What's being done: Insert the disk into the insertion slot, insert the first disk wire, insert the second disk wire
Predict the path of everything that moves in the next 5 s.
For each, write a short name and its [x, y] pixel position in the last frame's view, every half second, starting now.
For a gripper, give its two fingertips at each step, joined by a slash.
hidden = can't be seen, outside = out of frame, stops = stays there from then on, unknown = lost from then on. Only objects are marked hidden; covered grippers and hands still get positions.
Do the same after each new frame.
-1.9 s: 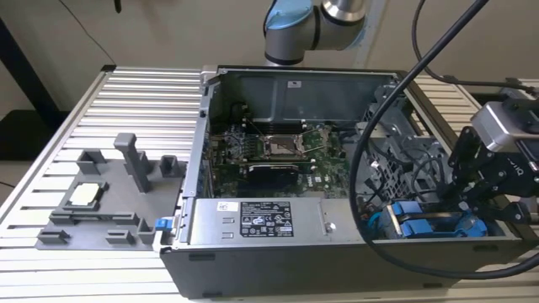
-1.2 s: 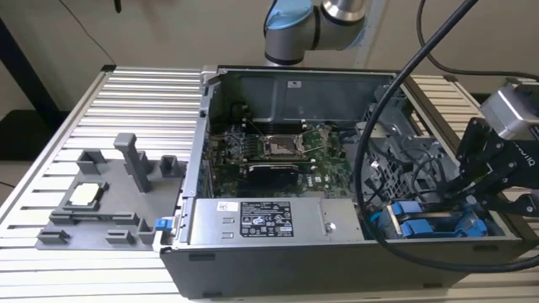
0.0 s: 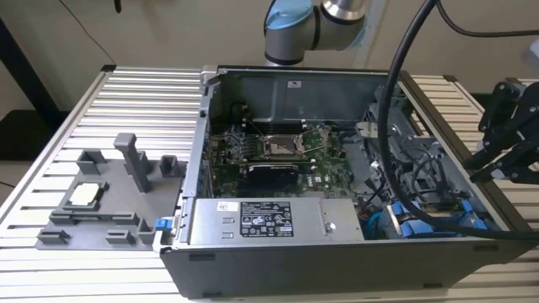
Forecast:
gripper: [471, 164]/[478, 176] [471, 163]/[478, 175] [464, 160]/[471, 171] [455, 155]/[462, 167] [450, 151]/[456, 162] [443, 152]/[449, 163] [434, 153]/[439, 164] [429, 154]/[435, 165] [424, 155]/[429, 166] [416, 156]/[421, 167] [406, 155]/[412, 165]

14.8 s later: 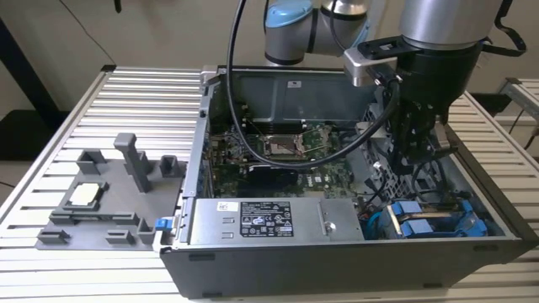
gripper: [398, 165]/[401, 171] [398, 166]/[401, 170] [399, 168]/[401, 170] [400, 168]/[401, 171] [399, 166]/[404, 173] [401, 166]/[406, 172] [401, 165]/[406, 172] [401, 165]/[405, 172] [402, 166]/[405, 171] [404, 168]/[406, 171] [411, 173]/[413, 176]

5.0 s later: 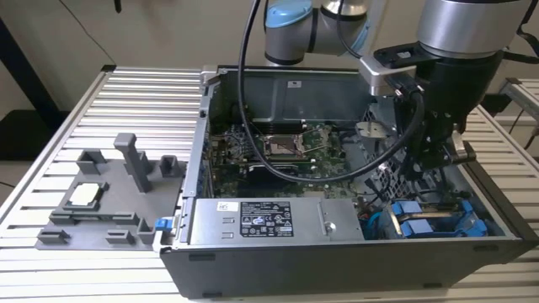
black disk wire: [393, 154] [397, 157] [402, 160] [405, 164] [405, 165] [403, 164] [402, 164] [402, 163] stops
gripper: [411, 173]/[413, 176] [418, 180]/[420, 183] [426, 189]/[429, 192] [433, 197]/[436, 201] [429, 192]/[432, 195] [424, 182]/[426, 186] [424, 180]/[426, 183] [427, 184]/[429, 188] [430, 190]/[432, 194] stops

